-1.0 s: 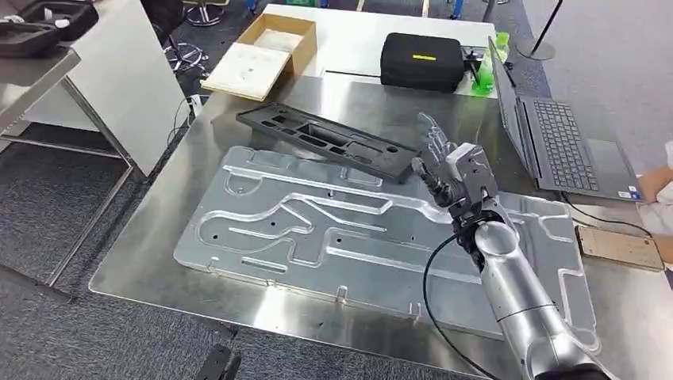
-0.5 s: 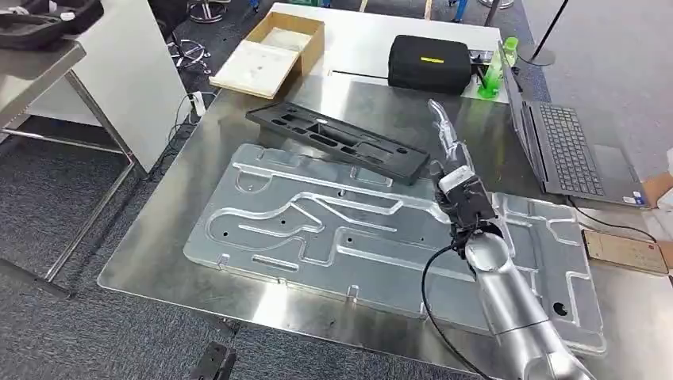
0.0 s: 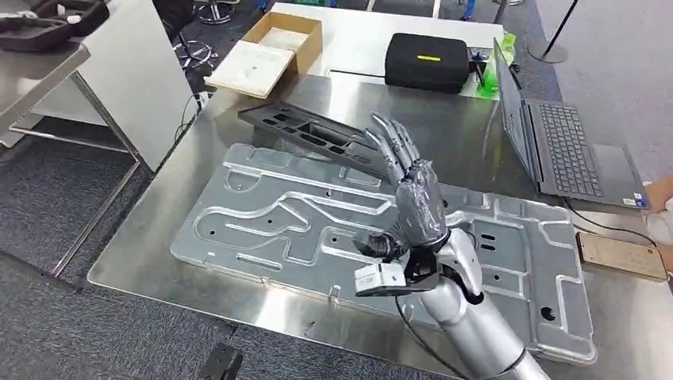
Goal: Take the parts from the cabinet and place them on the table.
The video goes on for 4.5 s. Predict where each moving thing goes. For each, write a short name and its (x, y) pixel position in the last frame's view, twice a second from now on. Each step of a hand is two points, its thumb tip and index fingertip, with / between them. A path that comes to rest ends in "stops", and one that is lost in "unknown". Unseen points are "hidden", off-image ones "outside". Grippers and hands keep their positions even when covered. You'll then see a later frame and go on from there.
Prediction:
right robot hand: (359, 240)/(367, 131) (346, 251)/(354, 132) (340, 249)/(348, 131) (331, 245)/(342, 128) (313, 229)/(334, 120) (308, 203)/(324, 114) (305, 197)/(320, 113) (303, 196)/(318, 111) stops

